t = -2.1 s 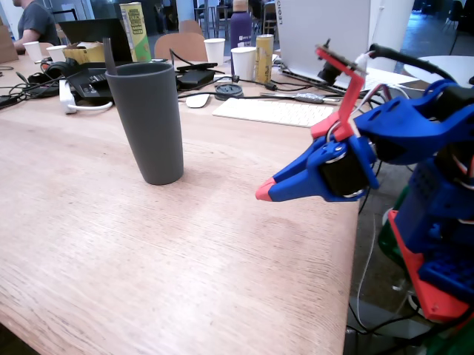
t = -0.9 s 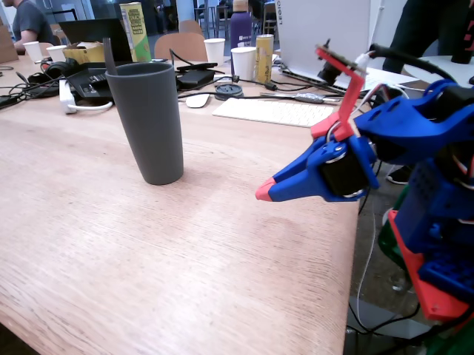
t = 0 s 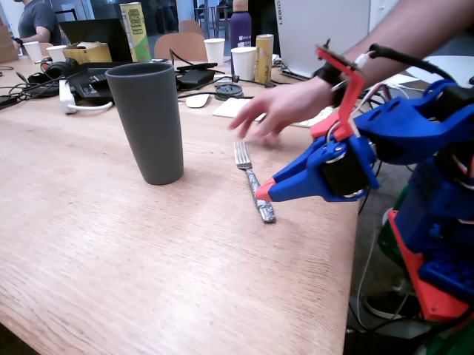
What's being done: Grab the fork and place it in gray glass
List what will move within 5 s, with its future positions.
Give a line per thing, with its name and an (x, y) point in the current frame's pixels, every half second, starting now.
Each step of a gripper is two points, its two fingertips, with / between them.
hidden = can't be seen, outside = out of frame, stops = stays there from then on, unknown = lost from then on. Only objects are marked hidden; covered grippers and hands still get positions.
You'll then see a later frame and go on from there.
silver fork: (254, 183) (254, 183) (254, 183) (254, 183) (254, 183) (254, 183) (254, 183) (254, 183) (256, 183) (274, 184) (265, 101)
gripper: (258, 194)/(258, 194) (258, 194)/(258, 194) (258, 195)/(258, 195) (238, 148)/(238, 148) (263, 137)/(263, 137) (266, 153)/(266, 153) (268, 167)/(304, 173) (268, 177)/(305, 180) (271, 185)/(309, 184) (272, 186)/(277, 186) (255, 118)/(260, 119)

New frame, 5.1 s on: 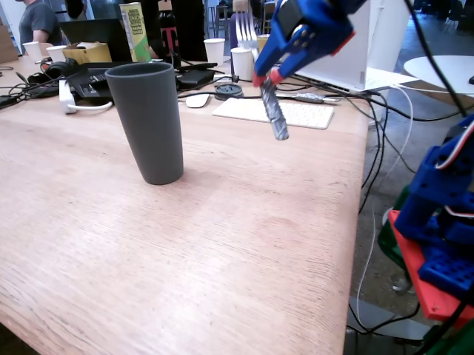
silver fork: (262, 77) (256, 4) hidden (110, 15) (115, 81) (115, 104) stops
gray glass: (149, 122) (149, 122) (149, 122) (149, 122) (140, 121) (134, 121) stops
gripper: (256, 80)/(262, 81) outside outside (103, 30)/(109, 30) (91, 73)/(110, 68) outside (200, 25)/(230, 20) (239, 152)/(240, 150) (261, 188)/(261, 188) stops

